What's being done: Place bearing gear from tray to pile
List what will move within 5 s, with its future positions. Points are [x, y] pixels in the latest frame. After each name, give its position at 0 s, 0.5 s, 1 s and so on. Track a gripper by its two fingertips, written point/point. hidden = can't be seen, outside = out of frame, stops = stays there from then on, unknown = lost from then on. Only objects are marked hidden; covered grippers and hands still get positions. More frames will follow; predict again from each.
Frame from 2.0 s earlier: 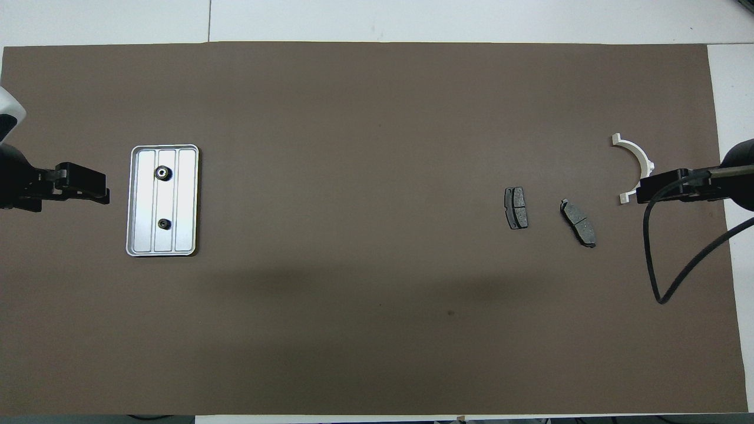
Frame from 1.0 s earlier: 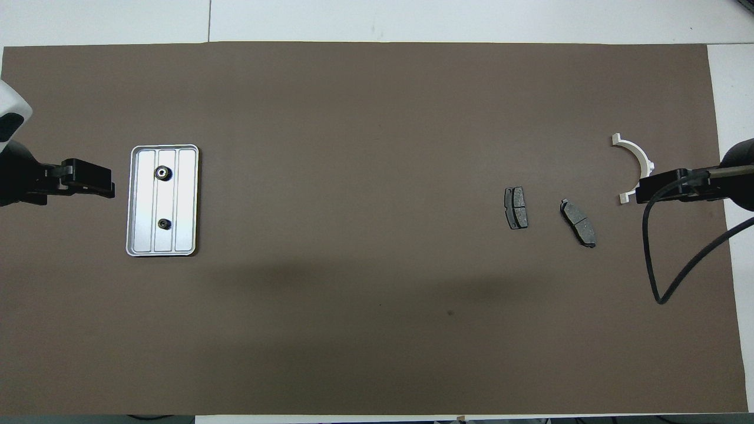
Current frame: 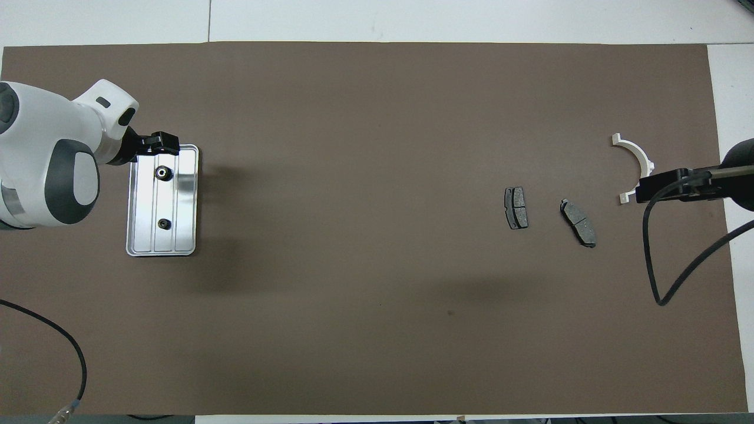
larger black bearing gear: [164, 173] [164, 173] [164, 173] [164, 173] [164, 173] [187, 146] hidden hidden [325, 220] stops
robot's left gripper: [172, 148]/[133, 155] [162, 158]/[128, 164] [172, 167]/[139, 172] [173, 170]/[145, 174] [170, 172]/[150, 174] [188, 151]/[173, 155] [317, 177]/[303, 185] [332, 212]/[320, 220] [331, 205]/[302, 226] [254, 209]/[211, 222] [178, 199]/[137, 200]
robot's right gripper: [708, 191]/[642, 194] [708, 191]/[641, 195] [699, 191]/[633, 197] [700, 191]/[633, 197] [700, 191]/[633, 197] [700, 191]/[633, 197] [700, 191]/[633, 197] [700, 192]/[633, 197] [699, 191]/[633, 197] [655, 203]/[590, 206] [498, 226]/[443, 217]

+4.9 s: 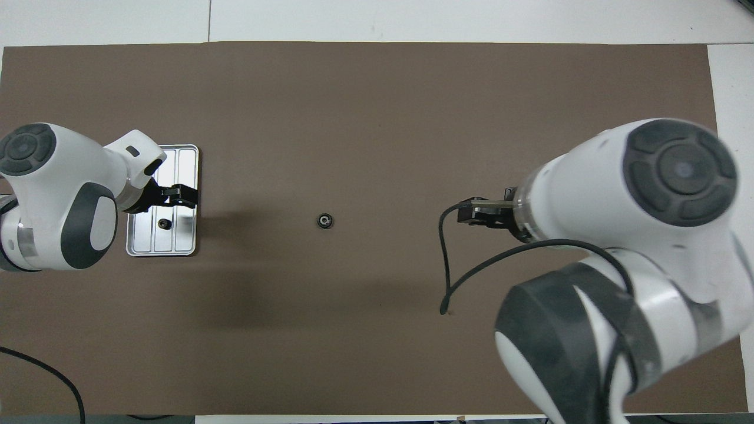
smaller black bearing gear: [164, 224] [164, 224] [164, 224] [164, 224] [161, 219] [144, 201] [128, 202] [124, 208] [133, 198] hidden hidden
robot's left gripper: [187, 200]/[144, 204] [178, 201]/[144, 200] [184, 214]/[151, 214] [182, 219]/[152, 220] [171, 220]/[161, 220] [146, 198]/[135, 200] [130, 206]/[118, 209] [126, 214]/[113, 217] [127, 206]/[114, 209] [245, 188]/[234, 192] [346, 202]/[336, 206]
robot's right gripper: [528, 224]/[470, 217] [422, 223]/[375, 212] [365, 219]/[324, 206] [351, 223]/[311, 210] [345, 228]/[306, 217] [343, 224]/[304, 214] [337, 221]/[306, 213] [329, 217]/[313, 213] [364, 201]/[348, 197] [537, 123]/[516, 127] [576, 122]/[559, 124]

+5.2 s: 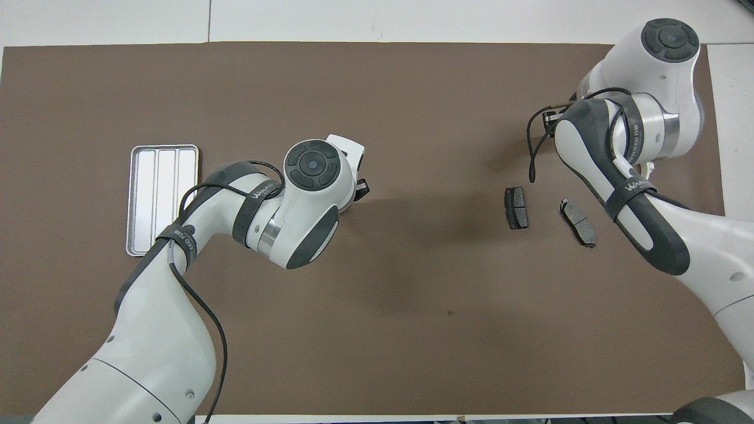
robot's left gripper: [343, 201]/[334, 205] [344, 203]/[332, 209] [254, 161]/[210, 180] [130, 199]/[69, 217] [136, 208]/[75, 224] [122, 205]/[60, 220] [123, 188]/[62, 201] [123, 186]/[62, 198] [118, 185]/[56, 197] stops
robot's right gripper: [569, 130]/[554, 132] [562, 132]/[547, 134] [555, 136]/[512, 138] [414, 192]/[370, 176] [362, 214]/[322, 200] [364, 213]/[325, 200] [363, 216]/[328, 205] [351, 212]/[334, 207] [348, 211]/[338, 208] [428, 158]/[416, 157] [523, 124]/[511, 126]

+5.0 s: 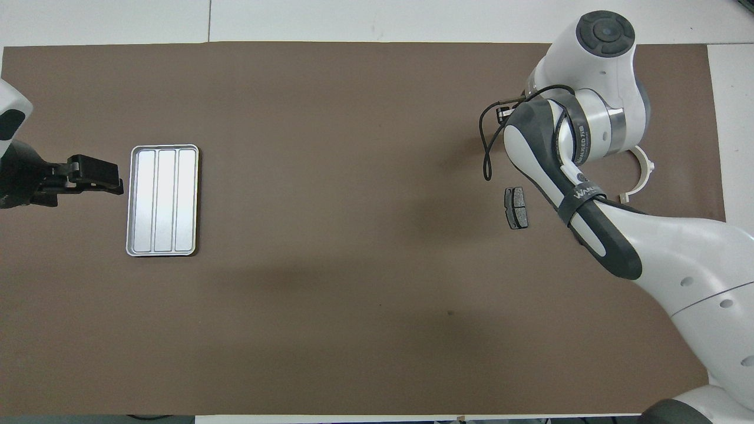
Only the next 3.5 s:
robot's right gripper: [524, 125]/[513, 126] [525, 133]/[515, 135] [534, 131]/[505, 136] [542, 127]/[503, 133] [566, 117]/[523, 126] [655, 134]/[598, 138] [716, 201]/[647, 206] [709, 196]/[642, 201]

